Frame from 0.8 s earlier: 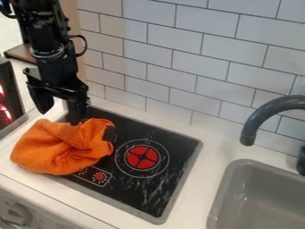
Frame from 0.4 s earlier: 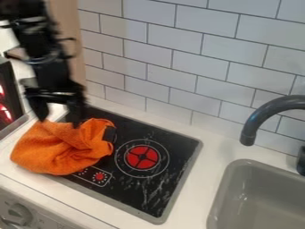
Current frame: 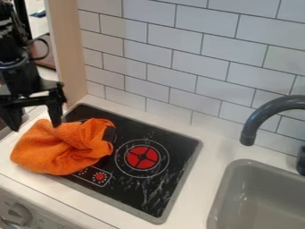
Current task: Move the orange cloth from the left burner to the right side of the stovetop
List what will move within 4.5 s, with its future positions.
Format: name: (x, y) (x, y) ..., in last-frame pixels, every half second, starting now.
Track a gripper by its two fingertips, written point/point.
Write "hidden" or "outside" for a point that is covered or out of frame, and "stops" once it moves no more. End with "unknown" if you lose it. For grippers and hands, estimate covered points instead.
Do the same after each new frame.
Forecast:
orange cloth: (63, 146) (63, 146) (64, 145) (69, 143) (74, 143) (109, 146) (137, 154) (156, 168) (159, 177) (156, 178)
black robot gripper: (16, 131)/(56, 127) (4, 143)/(46, 134) (21, 151)/(58, 139) (35, 155)/(69, 142) (43, 156)/(75, 141) (76, 152)/(109, 143) (103, 151)/(137, 148) (121, 155)/(154, 160) (124, 159)/(156, 169) (118, 147)/(152, 158)

